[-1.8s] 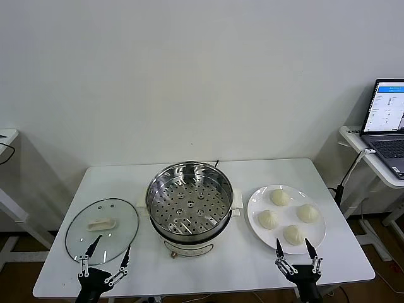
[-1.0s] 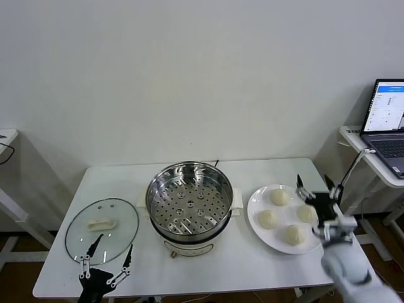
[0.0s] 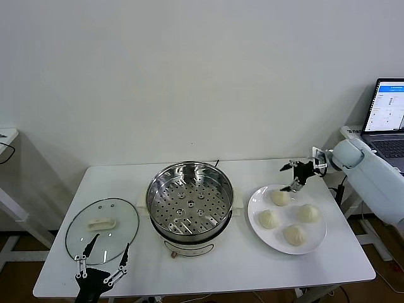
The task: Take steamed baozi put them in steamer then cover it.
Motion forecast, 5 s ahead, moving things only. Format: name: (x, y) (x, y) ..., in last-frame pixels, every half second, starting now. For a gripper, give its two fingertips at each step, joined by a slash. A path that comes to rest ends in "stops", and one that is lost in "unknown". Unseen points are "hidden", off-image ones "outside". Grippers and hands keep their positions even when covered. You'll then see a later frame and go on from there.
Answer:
white baozi: (280, 197) (280, 197) (279, 196) (279, 191) (256, 168) (215, 157) (194, 171) (189, 183) (187, 186) stops
robot's left gripper: (97, 236)/(128, 245) (96, 238)/(127, 246) (95, 239)/(127, 248) (93, 239)/(125, 247) (93, 237)/(125, 245) (92, 237)/(125, 245) (90, 236)/(123, 244) (88, 235)/(121, 243) (82, 233)/(116, 240) (84, 231)/(118, 238) (87, 230)/(121, 237)
robot's right gripper: (286, 177)/(287, 197) (286, 186)/(290, 205) (281, 188)/(286, 206) (280, 186)/(285, 202) (248, 156)/(260, 170) (199, 152)/(218, 159) (185, 176)/(205, 178) (183, 184)/(203, 185) (179, 185)/(202, 187) (197, 161)/(219, 172) (255, 169)/(268, 188)

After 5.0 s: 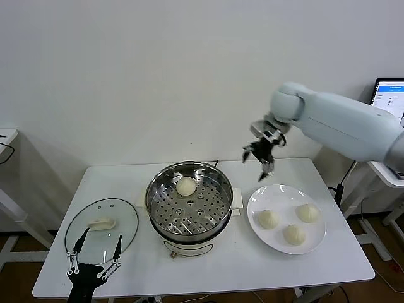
white baozi: (268, 219) (268, 219) (268, 219) (268, 219) (259, 208) (234, 182) (204, 175) (182, 193) (173, 202) (171, 205) (170, 206)
robot's right gripper: (255, 169)/(268, 188) (269, 197)/(278, 217) (269, 207)/(277, 227) (270, 211)/(277, 228) (272, 201)/(278, 215) (249, 160)/(257, 175) (199, 171)/(210, 186) (182, 186)/(191, 202) (175, 195)/(184, 210) (171, 198)/(181, 215) (174, 192)/(186, 212)

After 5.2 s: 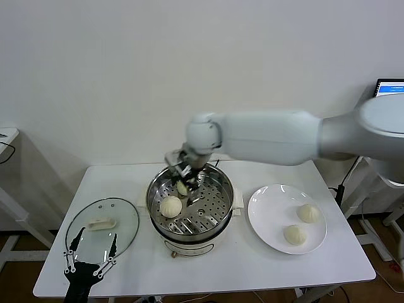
white baozi: (294, 235) (294, 235) (294, 235) (294, 235) (292, 229) (290, 222) (242, 197) (206, 193) (201, 212) (199, 219) (198, 220)
robot's right gripper: (182, 181)/(196, 203) (251, 170)/(265, 191) (289, 205)/(304, 226) (293, 220)/(307, 242) (292, 225)/(305, 245) (286, 212)/(297, 229) (234, 166)/(252, 180) (199, 193)/(222, 196) (194, 214)/(216, 209) (191, 222)/(213, 215) (189, 221)/(214, 214)

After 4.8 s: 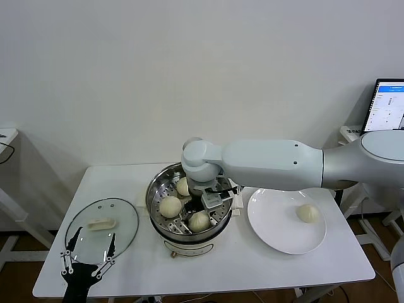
white baozi: (308, 213) (308, 213) (308, 213) (308, 213) (308, 213) (306, 212) (300, 199) (263, 177) (224, 175) (211, 188) (211, 194)
robot's right gripper: (191, 224)/(215, 216) (192, 193)/(217, 197) (263, 157)/(276, 176) (304, 187)/(314, 207) (309, 200)/(317, 220) (306, 204)/(314, 224) (302, 195)/(309, 211) (263, 158)/(271, 174) (219, 171)/(229, 187) (210, 183)/(220, 198) (210, 188)/(220, 203)

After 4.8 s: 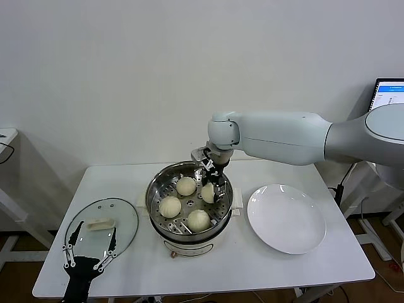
robot's left gripper: (81, 223)/(116, 230) (80, 224)/(115, 230) (79, 223)/(114, 229) (75, 213)/(110, 220) (68, 200)/(100, 210) (80, 214)/(97, 227) (90, 223)/(101, 237) (92, 219)/(103, 232) (91, 212)/(102, 225) (90, 207)/(101, 219) (92, 207)/(100, 218)
robot's right gripper: (209, 187)/(219, 201) (209, 188)/(221, 205) (202, 182)/(215, 202) (187, 125)/(186, 152) (248, 115)/(227, 129) (279, 167)/(255, 170) (281, 185)/(257, 186) (284, 192)/(261, 193) (283, 197)/(260, 199) (285, 199)/(261, 201) (287, 199)/(263, 201)

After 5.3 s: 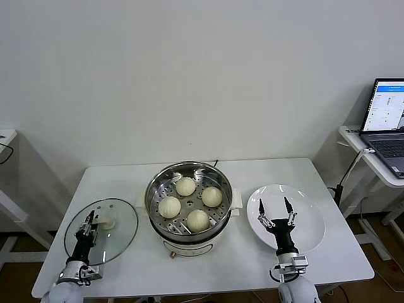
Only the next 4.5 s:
glass lid with white handle: (102, 232) (100, 232) (77, 200) (124, 182) (170, 179) (185, 188) (187, 192) (190, 197) stops
robot's left gripper: (93, 210)/(98, 217) (95, 213)/(97, 215) (63, 189)/(65, 191) (102, 151)/(104, 154) (162, 153)/(164, 156) (178, 164)/(179, 166) (185, 170)/(186, 172) (187, 172)/(187, 175) stops
robot's right gripper: (287, 199)/(263, 201) (289, 200)/(265, 202) (291, 201)/(267, 202) (301, 205)/(275, 205) (306, 208)/(281, 207) stops

